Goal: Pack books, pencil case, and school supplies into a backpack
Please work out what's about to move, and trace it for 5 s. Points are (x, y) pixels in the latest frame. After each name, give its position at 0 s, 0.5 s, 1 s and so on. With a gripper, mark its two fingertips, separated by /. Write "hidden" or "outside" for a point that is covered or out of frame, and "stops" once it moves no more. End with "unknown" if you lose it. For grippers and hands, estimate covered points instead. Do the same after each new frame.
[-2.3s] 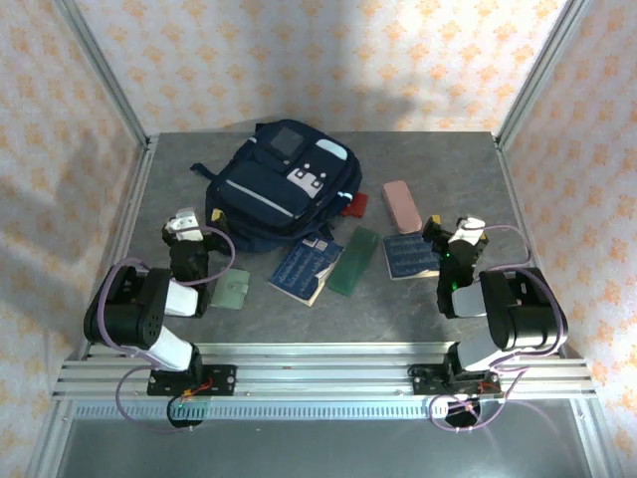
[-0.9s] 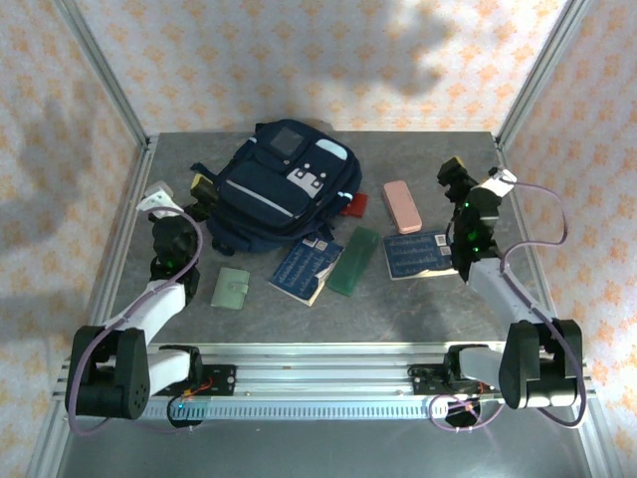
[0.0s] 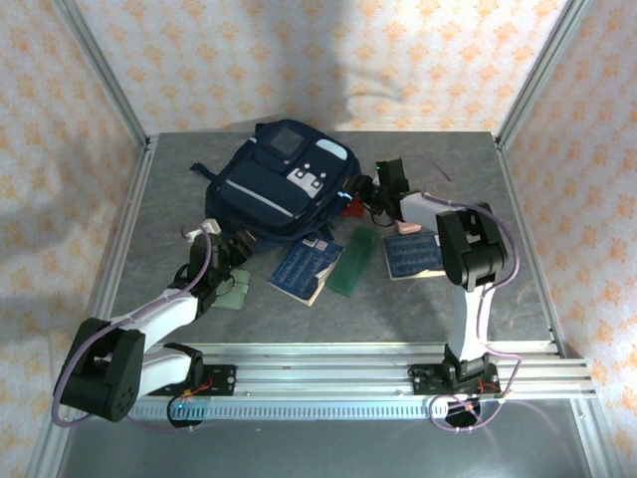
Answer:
navy backpack: (283, 186) (284, 184) (302, 176) (306, 175) (304, 178) (301, 181) (301, 181) stops
left gripper: (246, 232)/(254, 240) (244, 225)/(251, 234) (243, 177)/(249, 186) (280, 208)/(286, 220) (297, 215)/(308, 225) (306, 211)/(322, 216) (302, 216)/(315, 220) (294, 224)/(301, 228) (300, 221)/(307, 224) (310, 215)/(316, 218) (307, 214)/(314, 217)
right gripper: (345, 182)/(348, 193) (345, 183)/(348, 189) (354, 174)/(357, 179) (355, 176)/(358, 181) (352, 176)/(355, 181) (348, 175)/(351, 180) (347, 176)/(350, 181) (346, 178)/(349, 183) (345, 179)/(348, 184) stops

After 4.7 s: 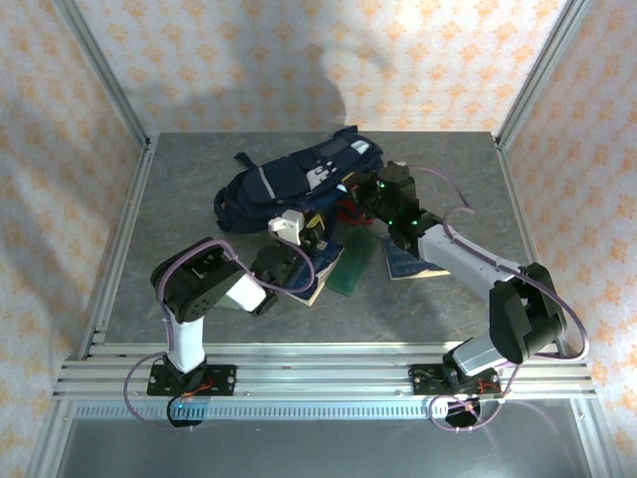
navy backpack: (297, 182) (295, 183) (295, 185) (295, 187) (298, 190) (301, 192) (294, 192) (292, 194) (287, 195) stops
left gripper: (314, 212)/(320, 215) (303, 215)/(309, 219) (296, 221)/(302, 225) (296, 232)/(301, 236) (303, 242)/(308, 245) (312, 245)/(317, 248) (304, 246)/(309, 249) (279, 252)/(284, 256) (289, 249)/(294, 253) (305, 246)/(310, 250) (307, 248)/(312, 252)
right gripper: (341, 179)/(344, 184) (341, 180)/(344, 185) (343, 178)/(346, 183) (350, 171)/(353, 176) (354, 187)/(360, 197) (323, 218)/(344, 244) (318, 223)/(324, 232) (324, 214)/(329, 221) (334, 183)/(338, 190) (337, 195)/(350, 210) (324, 222)/(336, 236)

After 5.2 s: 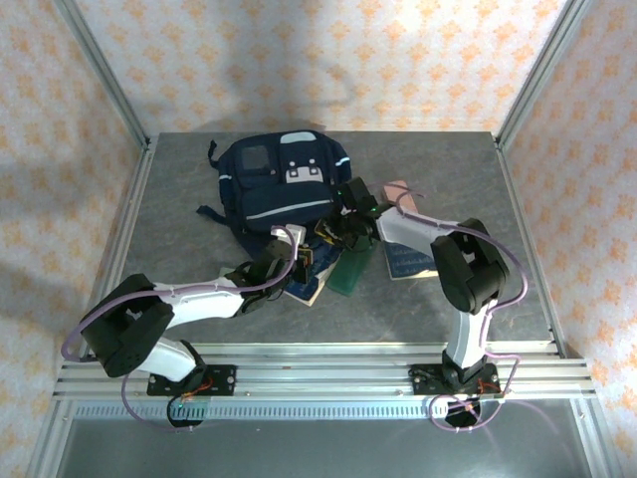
navy backpack: (284, 194) (281, 192) (281, 194) (278, 191) (279, 194) (277, 193) (276, 190) (270, 189) (265, 185) stops
left gripper: (308, 249)/(313, 253) (283, 250)/(288, 255) (263, 250)/(268, 255) (291, 246)/(296, 250) (299, 246)/(304, 250) (301, 248)/(306, 252) (286, 249)/(291, 253) (251, 243)/(256, 248) (234, 229)/(240, 234) (234, 212)/(240, 217) (250, 224)/(256, 232)
right gripper: (316, 228)/(322, 236) (317, 227)/(321, 233) (329, 210)/(333, 216) (335, 180)/(342, 188) (330, 204)/(346, 219) (318, 226)/(327, 235) (315, 232)/(321, 239) (319, 228)/(324, 234) (319, 215)/(324, 221) (317, 197)/(320, 203) (312, 218)/(316, 226)

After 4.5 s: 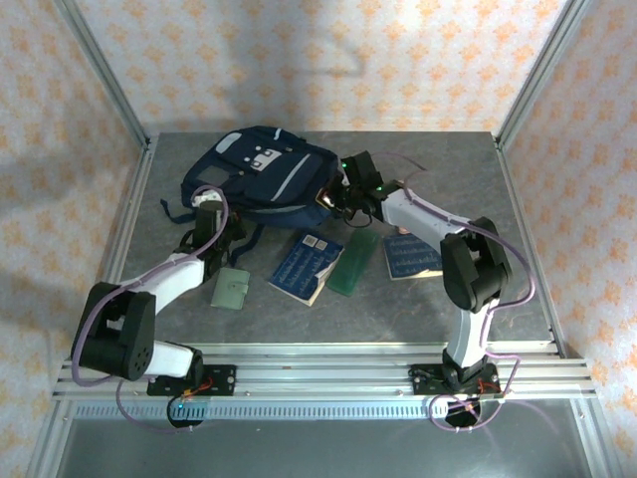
navy backpack: (261, 178) (265, 181) (269, 183) (272, 185) stops
blue book with yellow label: (306, 269) (306, 269) (306, 269) (305, 269) (307, 270) (317, 270) (318, 270) (324, 269) (327, 270) (331, 265) (341, 238)
dark green pencil case: (353, 261) (353, 261) (353, 261) (354, 261) (360, 258) (368, 256) stops
left gripper: (234, 212)/(240, 217) (250, 224)/(256, 232) (267, 236)/(272, 246) (282, 248)/(287, 260) (294, 256)/(298, 270) (306, 263)/(308, 279) (306, 263)/(308, 279) (309, 266)/(311, 279) (313, 273)/(314, 282) (319, 275)/(318, 281) (328, 253)/(326, 259)
right gripper: (317, 197)/(320, 203) (312, 218)/(316, 226) (307, 239)/(311, 248) (305, 257)/(310, 267) (317, 263)/(320, 272) (326, 263)/(329, 271) (328, 265)/(332, 273) (332, 267)/(336, 274) (344, 260)/(347, 269) (355, 250)/(357, 261) (356, 233)/(357, 244)

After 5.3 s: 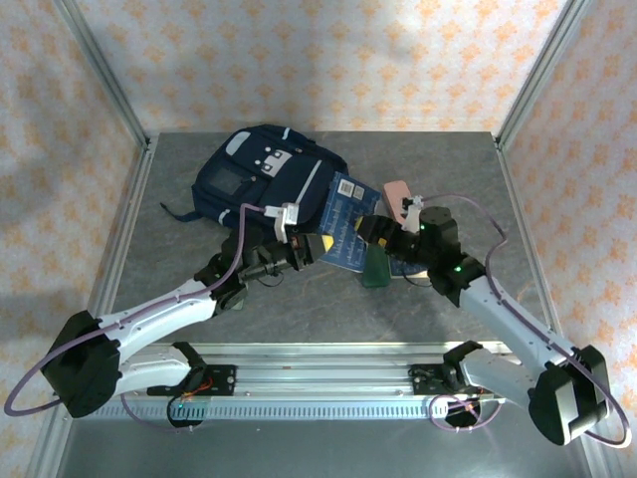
blue book with yellow label: (347, 222) (354, 219) (366, 215) (363, 223) (360, 230) (356, 238) (357, 237) (333, 213) (315, 196) (328, 188) (336, 193)
left gripper: (333, 240)/(331, 246) (331, 237)/(329, 242) (318, 227)/(317, 237) (318, 216)/(319, 226) (318, 205)/(320, 214) (318, 194)/(321, 203) (333, 211)/(334, 217) (317, 196)/(317, 201) (294, 186)/(295, 191) (300, 182)/(301, 187) (307, 186)/(308, 192)
right gripper: (356, 222)/(357, 234) (354, 228)/(355, 233) (369, 221)/(370, 226) (367, 228)/(369, 232) (364, 234)/(368, 239) (361, 241)/(367, 245) (359, 242)/(366, 246) (353, 242)/(388, 222) (362, 200)/(399, 197) (348, 201)/(359, 204) (345, 204)/(349, 208)

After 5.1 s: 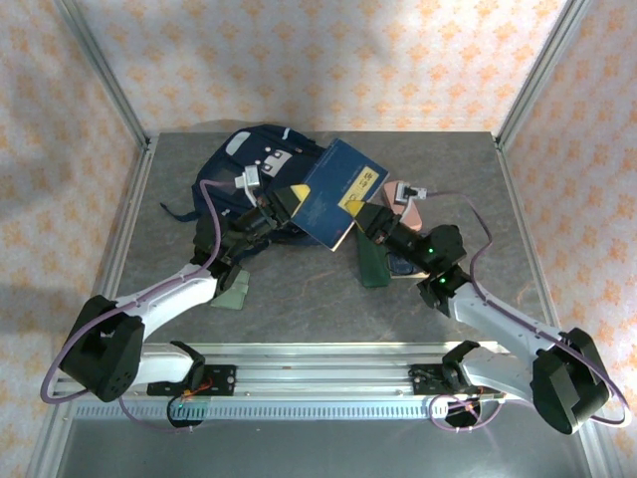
navy backpack: (276, 184) (276, 184) (276, 184) (275, 184) (274, 188) (279, 195) (281, 197) (282, 198) (280, 199) (271, 197) (264, 194)
blue book with yellow label: (337, 194) (376, 198) (394, 206) (398, 215) (390, 223) (363, 223) (324, 205) hidden hidden hidden hidden
left gripper: (308, 187)/(310, 193) (315, 184)/(318, 196) (325, 185)/(328, 197) (338, 187)/(340, 196) (334, 179)/(336, 185) (315, 165)/(317, 171) (307, 160)/(309, 166) (306, 159)/(308, 165) (302, 162)/(304, 168) (299, 168)/(301, 174) (301, 175)/(303, 181)
right gripper: (345, 204)/(349, 208) (381, 208)/(385, 212) (397, 214)/(401, 219) (400, 221)/(404, 226) (393, 228)/(397, 233) (370, 224)/(374, 229) (336, 204)/(340, 209) (310, 191)/(314, 197) (308, 198)/(316, 189) (331, 206)/(340, 192) (364, 214)/(374, 203)

